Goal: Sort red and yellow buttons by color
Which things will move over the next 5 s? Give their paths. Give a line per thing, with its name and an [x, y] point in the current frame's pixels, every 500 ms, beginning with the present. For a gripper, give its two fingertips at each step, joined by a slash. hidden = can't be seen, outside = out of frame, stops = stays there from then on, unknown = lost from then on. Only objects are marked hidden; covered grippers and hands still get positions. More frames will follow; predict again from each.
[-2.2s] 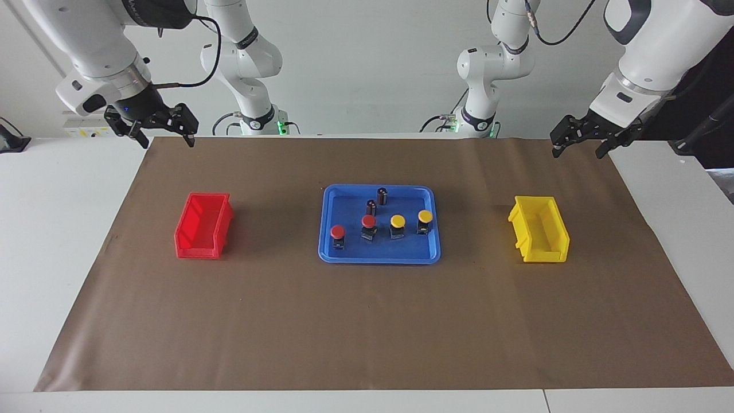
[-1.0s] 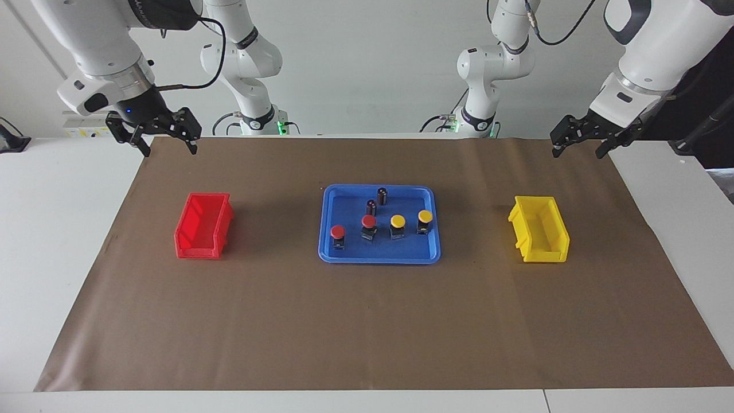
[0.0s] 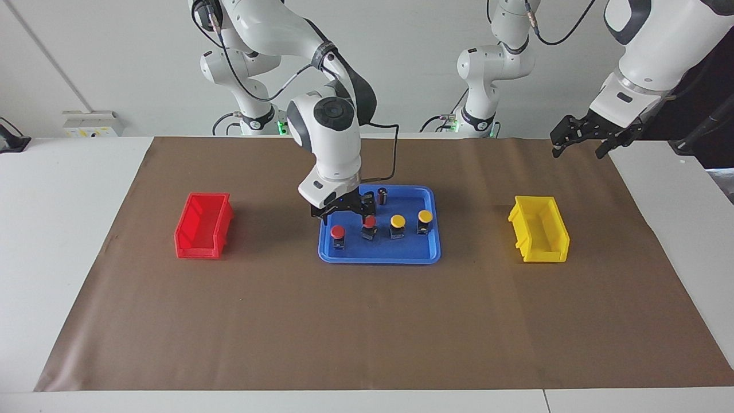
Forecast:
red button: [337, 236] [337, 236] [337, 236] [337, 236] [320, 233] [258, 216] [203, 201] [205, 208] [208, 212] stops
yellow button: [424, 221] [424, 221] [424, 221] [424, 221] [424, 221] [424, 221] [424, 221] [424, 221] [424, 221] [443, 212] [496, 203]
robot's left gripper: [557, 155]/[598, 155] [557, 155]/[598, 155] [557, 157]/[597, 155] [557, 157]/[597, 154] [555, 159]/[594, 156] [463, 192]/[497, 189] [419, 208]/[449, 207] [411, 218]/[437, 216] [419, 219]/[432, 218] [427, 211]/[441, 209] [513, 189]/[528, 189]
robot's right gripper: [327, 223]/[361, 222] [320, 222]/[351, 221] [319, 231]/[346, 230] [325, 236]/[348, 235] [327, 235]/[342, 235] [238, 208]/[254, 207] [193, 199]/[208, 197] [195, 208]/[209, 206] [200, 212]/[214, 210] [181, 208]/[211, 203] [239, 195]/[276, 192]

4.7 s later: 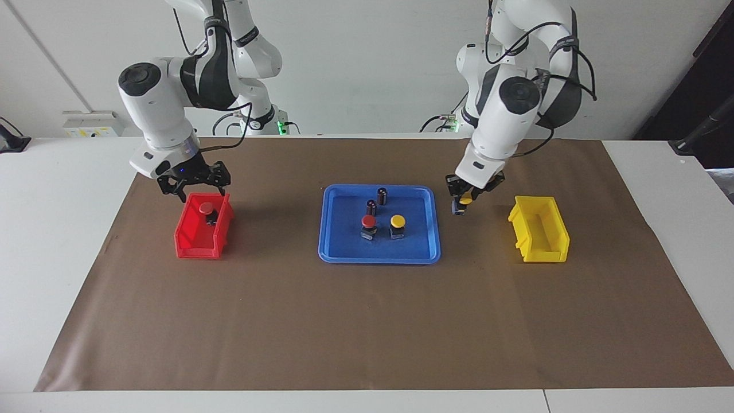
red button: [368, 227] [368, 227] [368, 227] [368, 227] [368, 227] [358, 226] [259, 220] [199, 224] [198, 227] [203, 231] [203, 231]
yellow button: [462, 203] [525, 202] [542, 210] [538, 214] stops
robot's left gripper: [459, 200]/[473, 199] [535, 192]/[550, 191] [544, 207]/[557, 206] [533, 214]/[546, 213] [530, 214]/[550, 213] [555, 187]/[590, 187] [557, 151]/[598, 151] [431, 211]/[465, 208] [387, 223]/[418, 220] [385, 227]/[415, 224] [392, 229]/[405, 227]
robot's right gripper: [186, 200]/[222, 195] [305, 197]/[342, 196] [355, 226]/[389, 227] [353, 227]/[379, 228] [355, 226]/[379, 226] [360, 226]/[374, 227] [257, 219]/[273, 218] [176, 222]/[192, 219] [188, 226]/[204, 223] [193, 231]/[209, 228] [170, 218]/[206, 210]

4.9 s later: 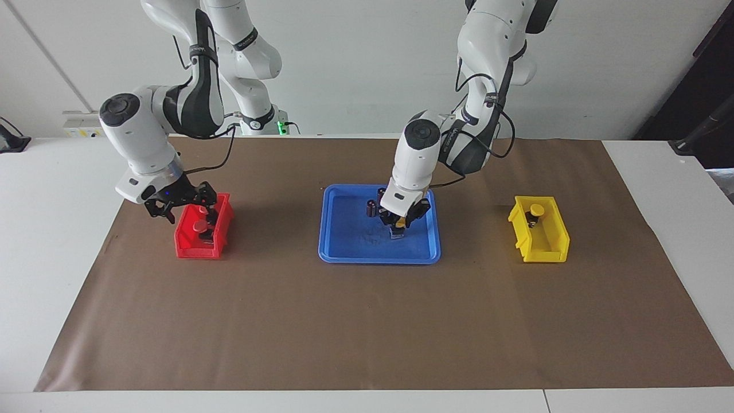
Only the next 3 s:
yellow button: [398, 226] [439, 223] [508, 225] [549, 233] [547, 238] stops
robot's left gripper: [392, 229]/[405, 227] [417, 231]/[430, 228] [517, 224]/[533, 222] [555, 235]/[570, 234] [547, 238]/[561, 238] [541, 241]/[555, 240] [538, 240]/[559, 240]
robot's right gripper: [174, 221]/[209, 214] [141, 158]/[183, 156] [119, 146]/[161, 146] stops

